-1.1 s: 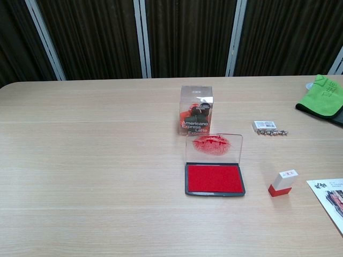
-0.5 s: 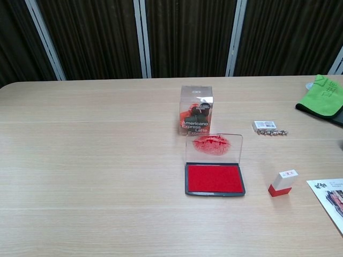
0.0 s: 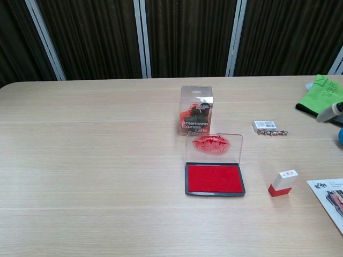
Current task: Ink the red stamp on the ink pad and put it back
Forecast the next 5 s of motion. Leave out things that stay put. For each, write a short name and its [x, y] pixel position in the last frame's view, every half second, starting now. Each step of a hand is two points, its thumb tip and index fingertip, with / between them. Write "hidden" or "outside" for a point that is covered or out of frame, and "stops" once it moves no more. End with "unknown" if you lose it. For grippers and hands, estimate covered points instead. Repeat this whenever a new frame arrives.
red and white stamp: [283, 183] [283, 183] [283, 183] [283, 183] [283, 183] [270, 175] [240, 155] [221, 165] [221, 173] [222, 173] [226, 166]
robot hand: [342, 161]/[318, 120] [327, 180]/[300, 152] [301, 188]/[280, 165] [290, 184]/[277, 169] [284, 182]/[276, 172] [271, 174]/[266, 165] [241, 154]/[236, 145] [220, 166]/[216, 157] [221, 173]/[216, 165] [222, 174]/[217, 166] [225, 167]/[219, 157]

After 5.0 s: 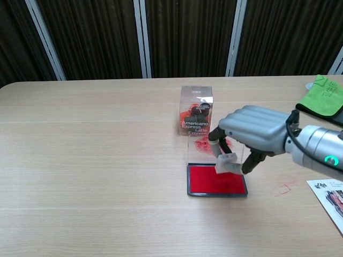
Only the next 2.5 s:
red and white stamp: [226, 166] [273, 160] [277, 172] [278, 176] stops
robot hand: [225, 167]/[219, 157] [274, 158]/[269, 149] [277, 171]/[272, 163] [282, 181]/[271, 167] [285, 185]/[267, 163] [321, 136]/[301, 100]

